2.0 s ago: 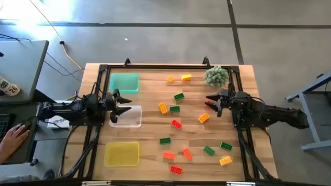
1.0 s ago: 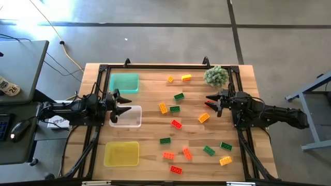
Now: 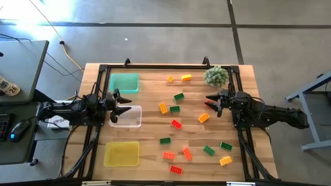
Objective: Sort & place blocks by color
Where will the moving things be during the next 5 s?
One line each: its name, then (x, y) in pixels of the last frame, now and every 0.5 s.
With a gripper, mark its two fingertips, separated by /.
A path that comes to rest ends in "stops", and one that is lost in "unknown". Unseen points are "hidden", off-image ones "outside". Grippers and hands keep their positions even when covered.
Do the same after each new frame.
robot's left gripper: (132, 102)/(132, 108) (132, 102)/(132, 108) (132, 102)/(132, 108) (132, 101)/(132, 106) (130, 97)/(130, 103) (131, 91)/(132, 98) (140, 91)/(140, 99) (145, 85)/(147, 94) (155, 106)/(155, 115) (161, 121)/(162, 130) (164, 128)/(165, 137)

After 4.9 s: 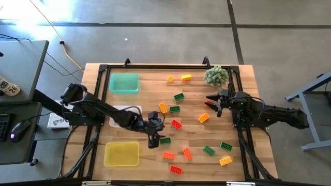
green brick: (165, 141) (165, 141) (165, 141) (165, 140) (163, 141) (153, 108) (138, 82) (127, 78) (126, 81) (126, 85) (126, 86)
robot's left gripper: (165, 128)/(165, 136) (164, 133)/(164, 141) (164, 136)/(164, 145) (164, 137)/(164, 143) (162, 138)/(162, 141) (156, 106)/(157, 110) (133, 79)/(135, 83) (122, 79)/(124, 82) (122, 79)/(125, 83) (121, 79)/(126, 83) (125, 81)/(130, 85)

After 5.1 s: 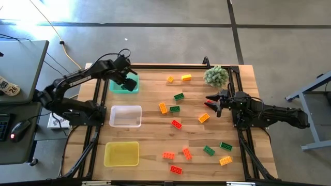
yellow-orange brick: (204, 118) (204, 118) (204, 118) (204, 118) (204, 118) (204, 118) (204, 118) (203, 118) (202, 117) (189, 110) (175, 95)
robot's left gripper: (126, 82)/(131, 85) (130, 91)/(134, 94) (131, 97)/(135, 101) (131, 98)/(135, 102) (131, 97)/(135, 101) (131, 96)/(135, 100) (131, 96)/(135, 100) (131, 96)/(135, 100) (131, 96)/(135, 100) (139, 91)/(143, 95) (148, 89)/(152, 91)
robot's right gripper: (204, 103)/(205, 98) (204, 99)/(206, 96) (209, 93)/(210, 87) (202, 105)/(203, 98) (198, 111)/(197, 105) (201, 120)/(199, 114) (204, 122)/(201, 116) (207, 120)/(204, 114) (206, 120)/(205, 116) (190, 115)/(190, 111) (175, 100)/(176, 96)

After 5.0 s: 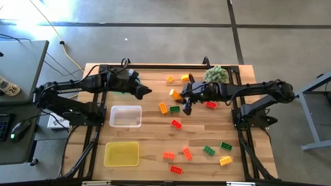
yellow-orange brick: (175, 95) (168, 96) (165, 102) (164, 101) (164, 100) (156, 107) (139, 123) (127, 138) (119, 147) (115, 152) (115, 156)
robot's left gripper: (148, 89)/(152, 91) (157, 94)/(160, 96) (158, 96)/(162, 99) (162, 100)/(165, 102) (162, 101)/(164, 102) (153, 107)/(154, 108) (137, 123)/(137, 125) (124, 138)/(124, 140) (117, 145)/(117, 148) (114, 148)/(115, 153) (112, 147)/(114, 155)
robot's right gripper: (175, 100)/(176, 96) (169, 101)/(170, 97) (167, 105)/(168, 101) (165, 104)/(166, 100) (165, 103)/(166, 99) (163, 111)/(165, 104) (163, 117)/(166, 110) (166, 119)/(168, 113) (173, 119)/(176, 113) (175, 121)/(178, 115) (176, 125)/(179, 120)

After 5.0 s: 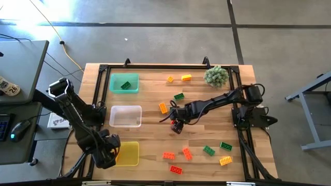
red brick: (176, 125) (177, 125) (177, 126) (174, 128) (163, 129) (152, 126) (148, 120) (145, 115) (144, 114) (140, 115) (129, 114)
robot's left gripper: (112, 147)/(114, 155) (111, 148)/(113, 155) (112, 147)/(113, 155) (113, 145)/(115, 153) (125, 128)/(126, 135) (133, 116)/(134, 124) (141, 113)/(141, 120) (143, 110)/(143, 117) (144, 111)/(144, 113) (139, 112)/(139, 114) (128, 111)/(128, 113)
robot's right gripper: (176, 125)/(179, 120) (176, 129)/(180, 123) (177, 130)/(181, 125) (177, 131)/(178, 129) (163, 133)/(164, 132) (152, 128)/(153, 126) (148, 122)/(149, 120) (145, 117)/(146, 115) (145, 115)/(146, 113) (145, 116)/(146, 113) (149, 115)/(151, 109)

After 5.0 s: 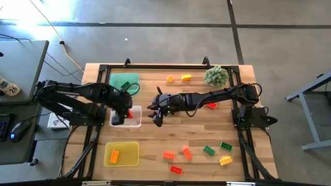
red brick: (129, 114) (124, 115) stops
green brick: hidden hidden (179, 97) (179, 97) (179, 97) (177, 94) (173, 90) (170, 86) hidden hidden hidden
robot's left gripper: (128, 111)/(128, 113) (123, 112)/(122, 114) (121, 114)/(121, 116) (121, 112)/(122, 116) (120, 114)/(122, 120) (120, 114)/(122, 120) (127, 110)/(129, 116) (135, 95)/(139, 99) (145, 80)/(148, 82) (147, 77)/(149, 80) (148, 78)/(149, 79)
robot's right gripper: (149, 115)/(151, 109) (161, 103)/(163, 97) (172, 96)/(172, 89) (179, 96)/(178, 90) (181, 98)/(179, 93) (182, 99)/(181, 94) (182, 97)/(181, 94) (171, 87)/(171, 84) (161, 83)/(161, 79) (152, 81)/(153, 77) (151, 82)/(153, 78)

